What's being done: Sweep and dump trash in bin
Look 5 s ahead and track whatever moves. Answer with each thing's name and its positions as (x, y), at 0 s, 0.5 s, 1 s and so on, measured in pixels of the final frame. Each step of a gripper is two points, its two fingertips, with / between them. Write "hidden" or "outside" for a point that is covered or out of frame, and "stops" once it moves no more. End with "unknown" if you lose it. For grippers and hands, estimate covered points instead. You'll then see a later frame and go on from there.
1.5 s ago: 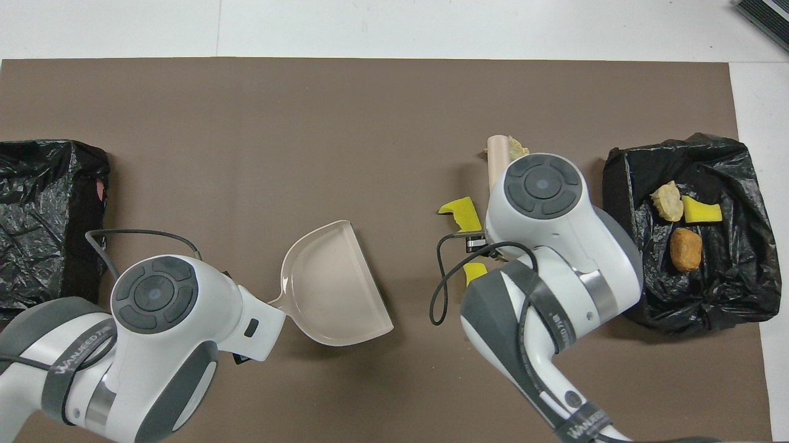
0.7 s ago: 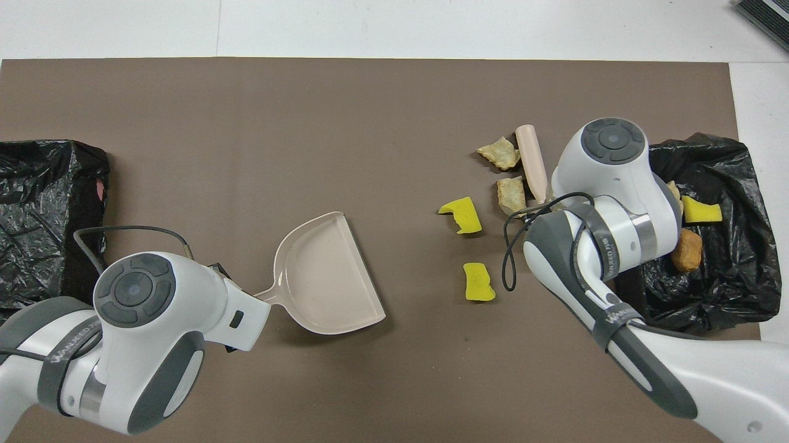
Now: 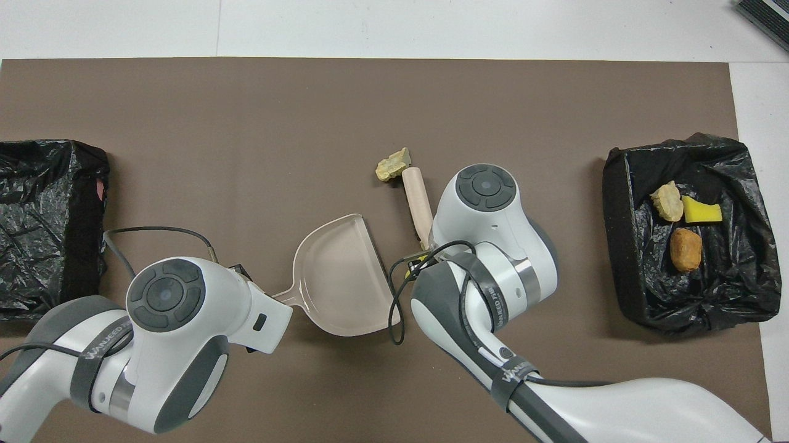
beige dustpan: (334, 278) (336, 278) (338, 278) (353, 280) (360, 279) (362, 278) (362, 278) (362, 278) (365, 283) (365, 286) (359, 273)
beige hand brush: (432, 242) (421, 243) (411, 244) (508, 251) (510, 286) (448, 292) (414, 295) (423, 261) (445, 183) (426, 159) (444, 190)
golden pastry scrap: (393, 165) (391, 169) (390, 172) (390, 174) (390, 174) (390, 174) (390, 174) (390, 174) (390, 174) (389, 175) (387, 195)
pale bread chunk: hidden hidden hidden (439, 235) (432, 238) (402, 252) (385, 262) (383, 266) (390, 271) (389, 274) (381, 261)
yellow sponge piece: (425, 265) hidden hidden (430, 270) (429, 273) (418, 287) (409, 297) (414, 294) (424, 292) (425, 291) (420, 285)
yellow sponge piece: hidden hidden hidden (478, 282) (478, 282) hidden hidden hidden (466, 315) stops
robot's left gripper: (260, 316)/(255, 300) (264, 318)/(258, 302) (266, 319)/(260, 303) (285, 322)/(279, 306) (291, 319)/(286, 304) stops
robot's right gripper: (445, 275)/(432, 279) (404, 325)/(391, 330) (430, 280)/(416, 284) (529, 289)/(515, 292) (538, 322)/(524, 324) (466, 324)/(453, 325) (422, 339)/(409, 342) (442, 311)/(429, 315) (464, 215)/(451, 219) (450, 186)/(440, 193) (484, 185)/(481, 198)

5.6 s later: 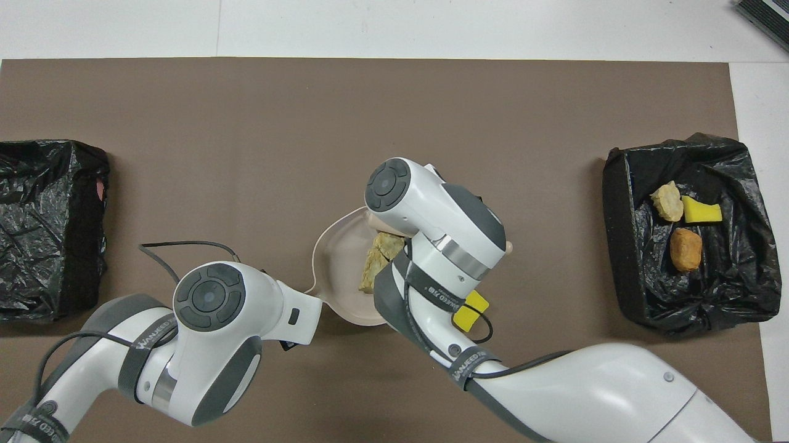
beige dustpan: (353, 271) (353, 271) (354, 280) (359, 293) (359, 293) (359, 293) (344, 282) (321, 273) (277, 257) (215, 206) (91, 194)
beige hand brush: (438, 231) (413, 283) (495, 265) (498, 316) (481, 328) (415, 315) (386, 297) (381, 287) (409, 261) (471, 242) (454, 272)
golden pastry scrap: (390, 245) (354, 278) (376, 267) (383, 278) (383, 278) (366, 275) (349, 264) (324, 256) (276, 241) (209, 191) (67, 179)
pale bread chunk: (375, 269) (341, 294) (354, 294) (359, 302) (359, 303) (347, 305) (335, 297) (315, 290) (272, 278) (211, 231) (81, 224)
yellow sponge piece: hidden hidden (423, 302) (426, 304) (425, 305) (384, 303) (364, 290) (350, 288) (307, 271) (246, 217) (110, 204)
yellow sponge piece: (470, 311) (470, 311) (470, 311) (469, 309) (453, 311) hidden (371, 266) (354, 259) (309, 240) (243, 184) (106, 167)
robot's left gripper: (289, 317)/(281, 302) (289, 317)/(281, 303) (283, 315)/(278, 299) (284, 317)/(282, 301) (284, 317)/(282, 301) (284, 317)/(282, 300) (275, 312)/(271, 296) (254, 311)/(249, 296) (208, 310)/(201, 296) (146, 274)/(135, 260) (7, 267)/outside
robot's right gripper: (482, 239)/(479, 252) (465, 296)/(458, 309) (536, 296)/(524, 306) (531, 354)/(517, 358) (498, 373)/(484, 374) (422, 361)/(409, 361) (397, 342)/(383, 342) (390, 341)/(374, 342) (419, 312)/(403, 312) (487, 284)/(472, 286) (485, 309)/(469, 310)

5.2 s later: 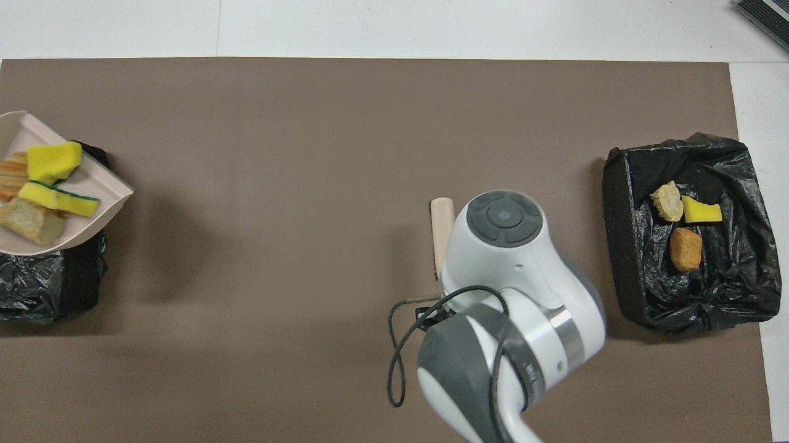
beige dustpan: (43, 190) (0, 233) (0, 252) hidden hidden (0, 150) (147, 126) (275, 135) (311, 151) (328, 166) (349, 172)
beige hand brush: (448, 283) (374, 346) (366, 354) (363, 357) stops
golden pastry scrap: (12, 175) hidden hidden (14, 202) (14, 202) (14, 202) hidden (14, 202) stops
pale bread chunk: (31, 221) hidden hidden (5, 247) (5, 247) (5, 247) hidden (5, 247) stops
yellow sponge piece: (58, 199) hidden (2, 258) (31, 272) (32, 272) (32, 272) hidden (32, 272) stops
yellow sponge piece: (53, 161) hidden (9, 221) (31, 218) (32, 218) (32, 218) hidden (32, 218) stops
robot's left gripper: outside outside outside outside outside outside (125, 204)/(105, 199) (297, 201)/(279, 200) (310, 207)/(293, 208) (330, 224)/(313, 225) (355, 231)/(338, 230)
robot's right gripper: (460, 335)/(444, 336) (389, 399)/(374, 400) (376, 403)/(362, 403) (374, 405)/(360, 406) (378, 398)/(350, 398) (416, 336)/(366, 326) (501, 272)/(449, 255) (596, 218)/(538, 207) (642, 207)/(580, 195) (663, 201)/(600, 187) (662, 199)/(599, 186)

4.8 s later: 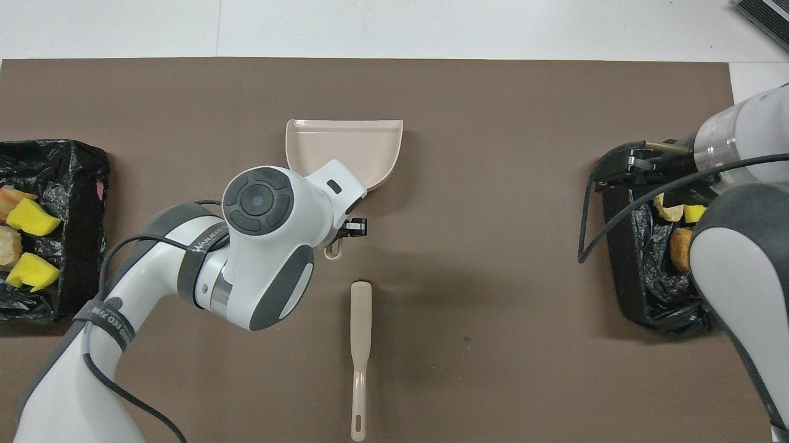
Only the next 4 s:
beige dustpan: (343, 172) (355, 172) (357, 178) stops
robot's left gripper: (344, 230)/(328, 229) (358, 231)/(342, 231) (365, 234)/(349, 234) (367, 217)/(323, 222) (270, 203)/(217, 208) (175, 222)/(120, 222) (103, 242)/(45, 241) (13, 248)/outside (1, 230)/outside
robot's right gripper: (662, 200)/(600, 186) (662, 198)/(598, 186) (666, 198)/(603, 185) (667, 194)/(603, 181) (670, 201)/(606, 187) (670, 218)/(606, 205) stops

